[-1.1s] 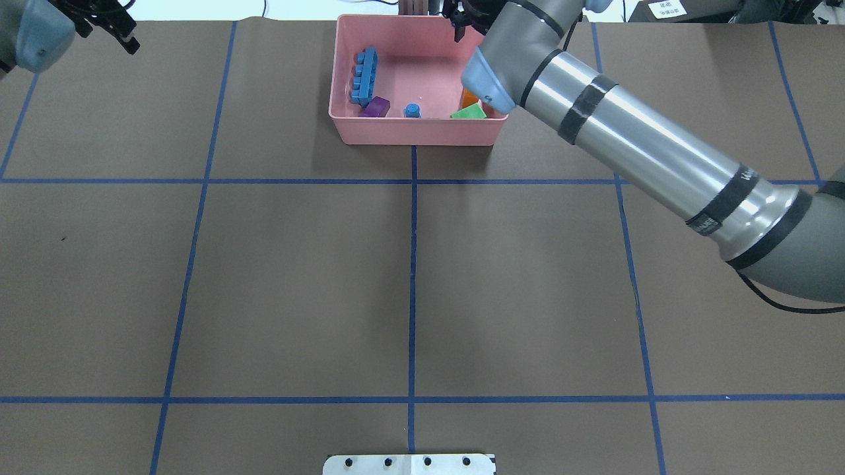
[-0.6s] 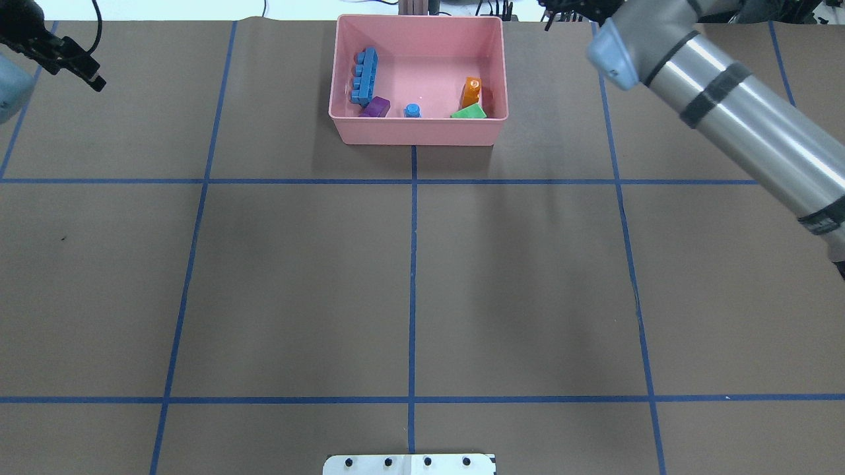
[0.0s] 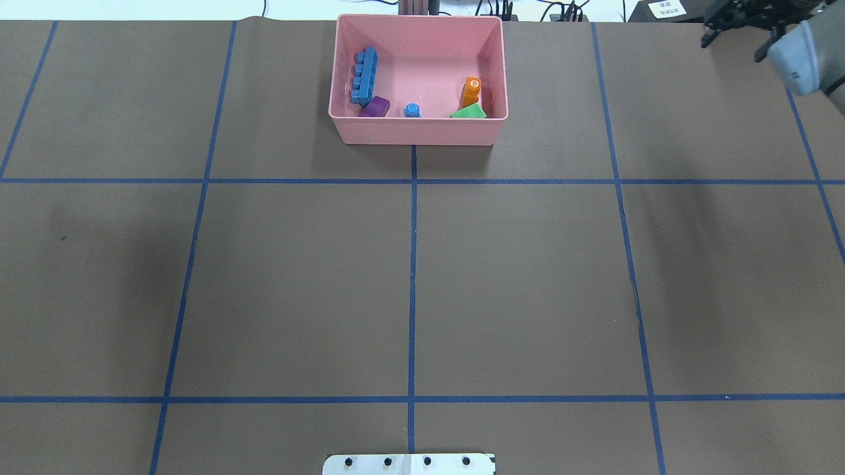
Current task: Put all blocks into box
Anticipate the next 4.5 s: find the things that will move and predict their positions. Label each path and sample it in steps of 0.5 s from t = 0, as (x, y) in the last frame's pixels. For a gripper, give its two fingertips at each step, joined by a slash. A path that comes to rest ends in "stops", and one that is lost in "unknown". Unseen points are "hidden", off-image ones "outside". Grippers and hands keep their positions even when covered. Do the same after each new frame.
robot's right gripper: (701, 45)/(750, 57) outside outside outside outside outside outside outside stops

